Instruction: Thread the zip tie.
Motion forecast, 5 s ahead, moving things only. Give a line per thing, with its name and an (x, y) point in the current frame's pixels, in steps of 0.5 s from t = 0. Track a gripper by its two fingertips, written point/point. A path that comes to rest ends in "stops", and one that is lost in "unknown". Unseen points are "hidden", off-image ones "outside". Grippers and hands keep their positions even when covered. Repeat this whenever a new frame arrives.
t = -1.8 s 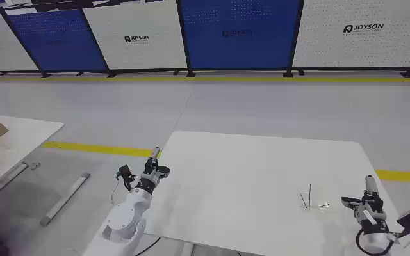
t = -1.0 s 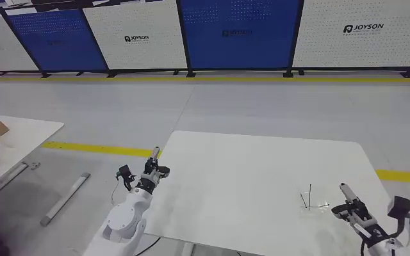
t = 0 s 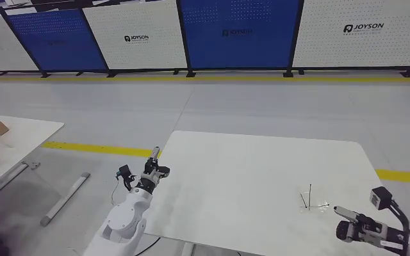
robot's right gripper: (336, 208)/(336, 230) (336, 206)/(335, 228) (354, 198)/(354, 229) (349, 199)/(352, 227) (324, 184)/(341, 213) (323, 182)/(339, 212) (325, 196)/(343, 210) (324, 197)/(342, 210) (320, 194)/(340, 210) (318, 192)/(341, 208) (321, 196)/(336, 207)

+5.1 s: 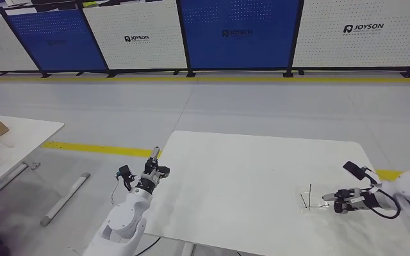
black zip tie: (316, 206) (316, 206) (316, 206) (316, 206) (323, 204) (327, 205) (321, 193) (308, 195) (300, 193) (277, 182) (270, 180)
robot's right gripper: (322, 197)/(335, 207) (322, 200)/(333, 208) (323, 201)/(331, 207) (327, 202)/(327, 203) (334, 201)/(334, 201) (340, 203)/(341, 204) (335, 192)/(336, 192) (316, 192)/(316, 192) (314, 190)/(315, 190) (285, 177)/(285, 177) (280, 175)/(280, 175)

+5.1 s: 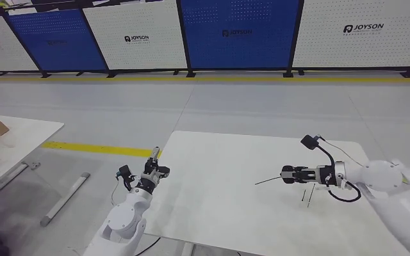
black zip tie: (270, 180) (266, 177) (264, 175) (261, 177) (256, 168) (254, 169) (251, 170) (246, 174) (242, 177) stops
robot's left gripper: (165, 168)/(157, 146) (176, 175)/(174, 152) (192, 191)/(198, 167) (196, 193)/(202, 169) (212, 204)/(214, 176) (217, 204)/(217, 173) (232, 205)/(226, 167) (234, 203)/(226, 165) (240, 203)/(231, 164) (245, 202)/(235, 163) (244, 185)/(240, 171)
robot's right gripper: (280, 175)/(280, 175) (279, 170)/(279, 170) (273, 171)/(274, 171) (271, 172)/(271, 172) (264, 165)/(264, 164) (262, 164)/(262, 164) (254, 168)/(254, 168) (249, 171)/(249, 171) (245, 175)/(245, 174) stops

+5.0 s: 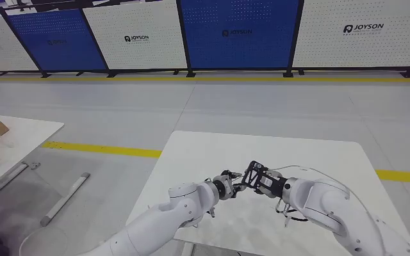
black zip tie: (242, 177) (242, 177) (238, 177) (230, 176) (230, 177) (229, 179) (230, 181) stops
robot's left gripper: (244, 185)/(240, 171) (243, 179)/(243, 178) (237, 176)/(237, 176) (230, 173)/(230, 172) (229, 171)/(229, 171) (229, 175)/(229, 175) (229, 176)/(229, 176) (230, 177)/(230, 177) stops
robot's right gripper: (245, 175)/(246, 174) (245, 175)/(246, 175) (245, 188)/(264, 159) (258, 185)/(277, 170) (257, 188)/(274, 175) (265, 178)/(267, 182) (261, 178)/(263, 185) (254, 182)/(255, 191) (248, 177)/(251, 188) (246, 179)/(250, 191) (245, 185)/(248, 197)

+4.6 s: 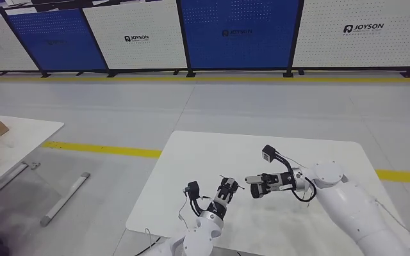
robot's left gripper: (232, 177)/(232, 177) (232, 177)/(232, 177) (232, 177)/(232, 177) (232, 177)/(232, 177) (232, 177)/(232, 177) (231, 180)/(233, 174) (225, 183)/(238, 170) (219, 185)/(236, 175) (224, 189)/(232, 167) (225, 188)/(232, 165) (231, 187)/(237, 166)
robot's right gripper: (246, 179)/(250, 191) (247, 184)/(249, 196) (243, 186)/(244, 190) (242, 186)/(243, 190) (240, 186)/(241, 189) (241, 188)/(241, 188) (242, 187)/(242, 187) (246, 185)/(246, 185) (246, 185)/(246, 186) (246, 185)/(246, 186) (241, 181)/(241, 181)

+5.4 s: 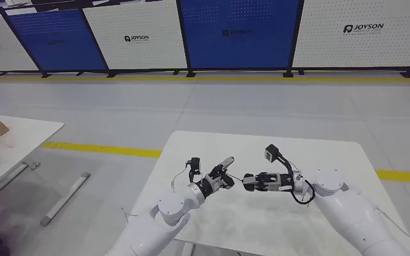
black zip tie: (235, 177) (235, 177) (234, 176) (234, 175) (234, 175) (234, 175) (231, 175) (226, 175) (224, 173) (209, 154) (203, 148)
robot's left gripper: (230, 179)/(233, 156) (231, 179)/(233, 159) (237, 175)/(238, 171) (236, 174)/(236, 173) (236, 174)/(237, 173) (237, 175)/(237, 175) (233, 173)/(233, 173) (223, 167)/(223, 167) (226, 173)/(226, 172) (209, 149)/(209, 148) (207, 147)/(207, 147)
robot's right gripper: (241, 181)/(241, 181) (241, 181)/(241, 181) (241, 181)/(241, 181) (241, 181)/(241, 181) (241, 181)/(241, 181) (246, 174)/(247, 184) (259, 173)/(257, 186) stops

